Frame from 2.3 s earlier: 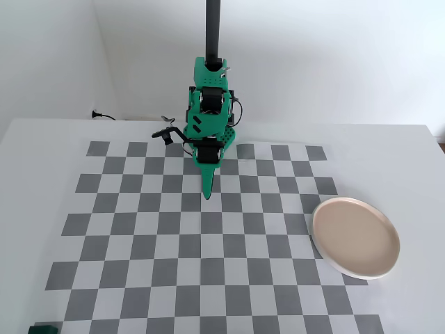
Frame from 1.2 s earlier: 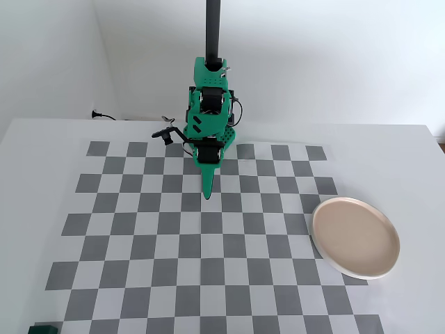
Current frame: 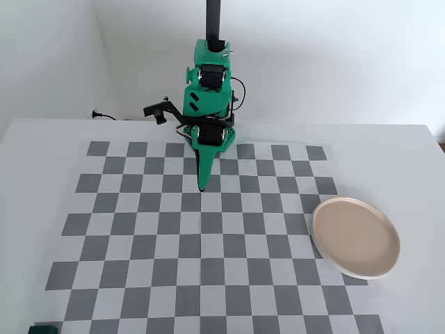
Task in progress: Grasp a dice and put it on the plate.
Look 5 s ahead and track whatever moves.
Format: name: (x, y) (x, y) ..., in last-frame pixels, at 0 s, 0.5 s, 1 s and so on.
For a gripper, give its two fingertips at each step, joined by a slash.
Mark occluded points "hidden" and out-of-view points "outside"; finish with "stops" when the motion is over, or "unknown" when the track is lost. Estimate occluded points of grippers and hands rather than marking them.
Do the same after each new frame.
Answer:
gripper: (201, 193)/(201, 193) (178, 211)/(178, 211) (158, 233)/(165, 235) (102, 254)/(132, 271) (36, 272)/(60, 299) (20, 289)/(46, 325) (6, 310)/outside (7, 318)/outside (19, 322)/outside (32, 326)/outside (31, 330)/outside

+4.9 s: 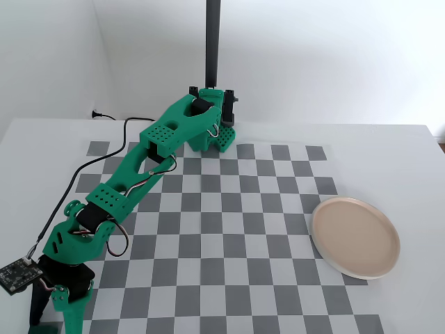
dark green cube: (42, 333) (42, 333) (41, 333) (38, 333) (35, 333) (32, 333) (29, 333) stops
gripper: (31, 329)/outside (31, 330)/outside (29, 330)/outside (29, 330)/outside (29, 330)/outside (29, 329)/outside (2, 328)/outside outside (1, 332)/outside (13, 332)/outside (13, 333)/outside

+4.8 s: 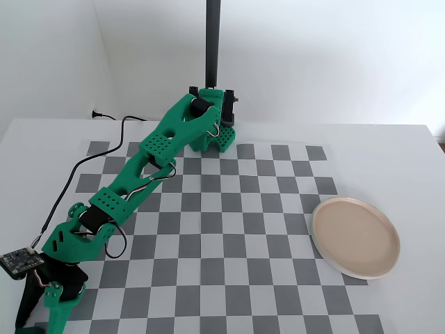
dark green cube: (29, 333) (24, 333) (22, 333) (19, 333) (16, 333) (15, 333) (15, 333) (15, 333) hidden hidden hidden
gripper: (14, 333)/outside (13, 333)/outside (13, 333)/outside (13, 333)/outside outside outside outside outside outside outside outside

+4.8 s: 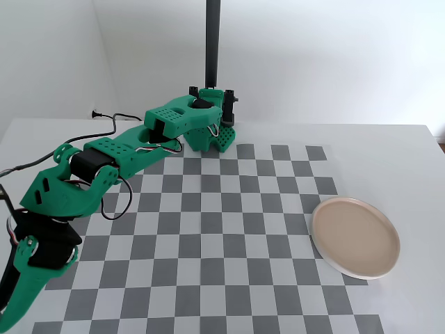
dark green cube: hidden hidden hidden (149, 309) (216, 292) (284, 272) (346, 248) (362, 242) (358, 241) (359, 237) (369, 246)
gripper: outside outside (70, 310)/(81, 321) (157, 298)/(175, 305) (209, 282)/(230, 285) (274, 268)/(296, 267) (341, 239)/(361, 234) (347, 242)/(362, 237) (341, 239)/(354, 234) (347, 231)/(371, 220) (346, 235)/(369, 226)

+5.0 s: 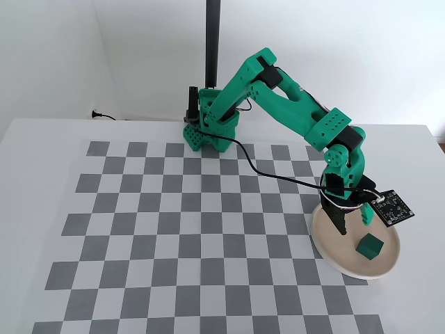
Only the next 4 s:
gripper: (346, 235)/(369, 226) (341, 226)/(341, 226) (309, 201)/(309, 201) (261, 199)/(261, 199) (216, 206)/(216, 206) (208, 204)/(208, 204) stops

